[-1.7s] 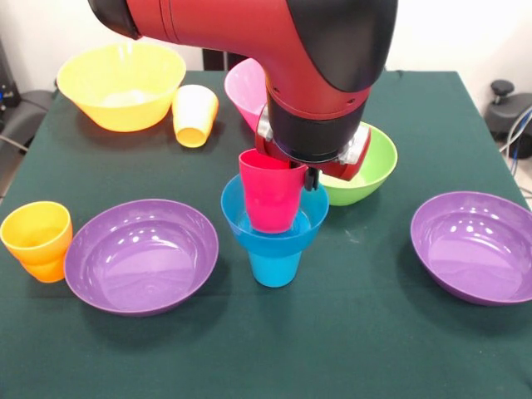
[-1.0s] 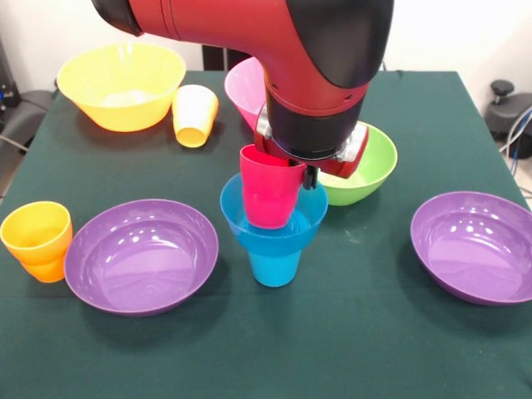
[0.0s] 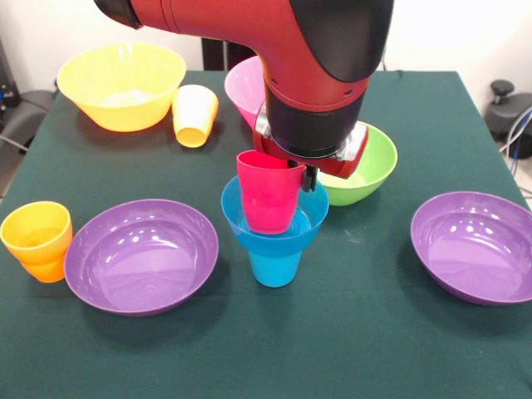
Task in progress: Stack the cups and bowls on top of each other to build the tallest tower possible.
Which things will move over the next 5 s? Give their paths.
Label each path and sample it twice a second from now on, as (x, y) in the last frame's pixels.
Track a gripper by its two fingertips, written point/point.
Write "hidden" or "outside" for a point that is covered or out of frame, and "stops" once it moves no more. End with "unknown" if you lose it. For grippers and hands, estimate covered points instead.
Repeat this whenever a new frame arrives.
gripper: (294, 194)/(294, 194) (294, 194)/(294, 194) (294, 194)/(294, 194) (295, 194)/(294, 194) (312, 200)/(277, 188) (312, 201)/(277, 188) (312, 202)/(277, 190) (312, 213)/(276, 200) (316, 187)/(279, 174) (317, 128)/(278, 114) (346, 52)/(304, 39)

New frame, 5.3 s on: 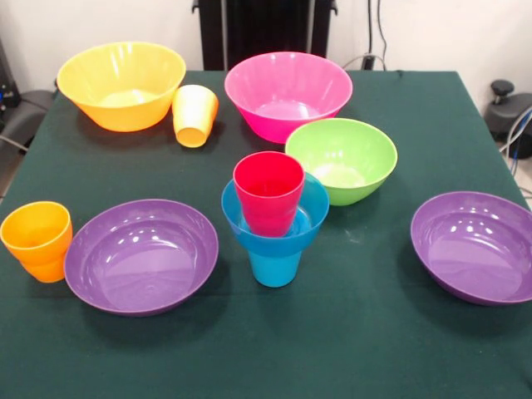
gripper: outside outside (450, 28)/(411, 15) (423, 63)/(388, 50) (407, 83)/(374, 69) (405, 97)/(372, 83) (403, 118)/(371, 105) (394, 137)/(364, 123) (391, 145)/(362, 131) (392, 161)/(363, 146) (382, 175)/(355, 160)

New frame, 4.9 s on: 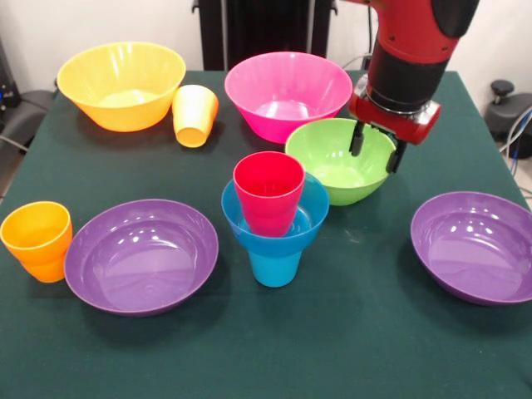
gripper: (383, 172)/(356, 157) (383, 183)/(357, 169) (385, 184)/(358, 170) (389, 178)/(362, 163) (389, 176)/(362, 161) (390, 175)/(363, 161) (390, 176)/(364, 162) (389, 177)/(363, 163) (385, 186)/(359, 172) (402, 185)/(377, 171) (406, 181)/(381, 167)

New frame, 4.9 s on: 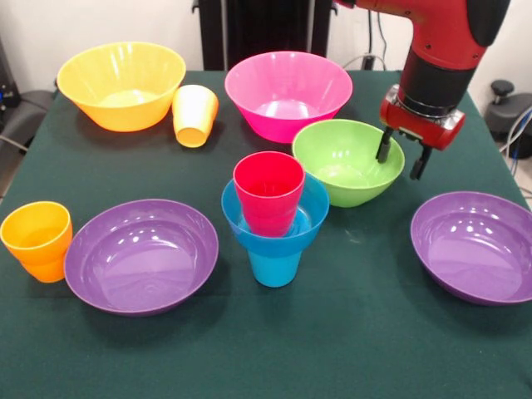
green bowl: (348, 162) (352, 169) (344, 168) (343, 168) (339, 169) (341, 175) (341, 175) (341, 175) (342, 176) (336, 174) (338, 168)
gripper: (407, 181)/(382, 167) (398, 183)/(374, 168) (386, 184)/(362, 169) (385, 184)/(361, 169) (381, 184)/(358, 168) (390, 197)/(364, 181) (394, 215)/(368, 199) (390, 217)/(364, 201) (387, 215)/(367, 202) (369, 206)/(367, 205) (365, 198)/(365, 198)

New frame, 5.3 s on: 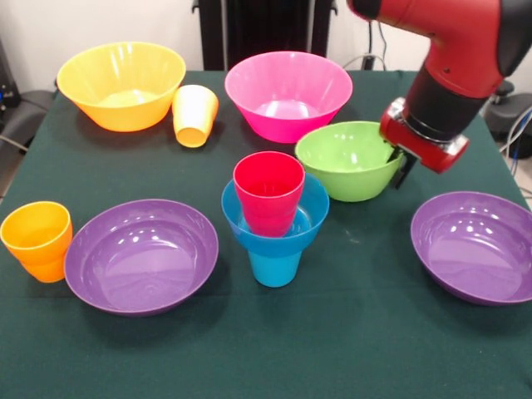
green bowl: (348, 160) (385, 145) (396, 131) (391, 118) (385, 108) (375, 97) (366, 75) (367, 52) (363, 48) (343, 56) (327, 70)
gripper: (379, 190)/(379, 190) (413, 177)/(413, 177) (429, 168)/(429, 168) (427, 155)/(427, 155) (427, 146)/(427, 146) (418, 143)/(418, 143) (402, 124)/(402, 124) (415, 93)/(415, 93) (409, 90)/(409, 90) (385, 104)/(385, 104) (367, 120)/(367, 120)

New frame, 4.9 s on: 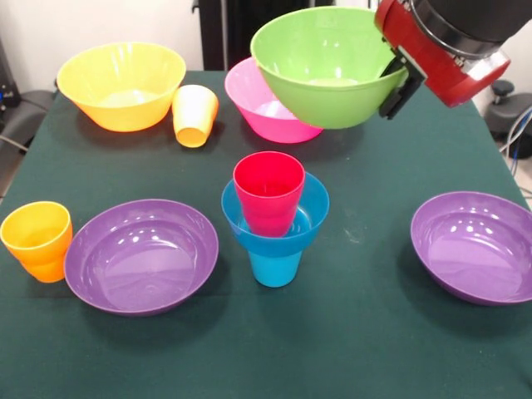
green bowl: (329, 66) (318, 86) (322, 89) (325, 83) (322, 78) (322, 78) (323, 84) (312, 91) (294, 84) (305, 71) (302, 66)
gripper: (370, 115)/(370, 115) (358, 138)/(358, 138) (361, 143)/(361, 143) (366, 140)/(366, 140) (363, 134)/(363, 134) (363, 133)/(363, 133) (366, 139)/(366, 139) (355, 152)/(355, 152) (340, 142)/(340, 142) (356, 128)/(356, 128) (351, 125)/(351, 125)

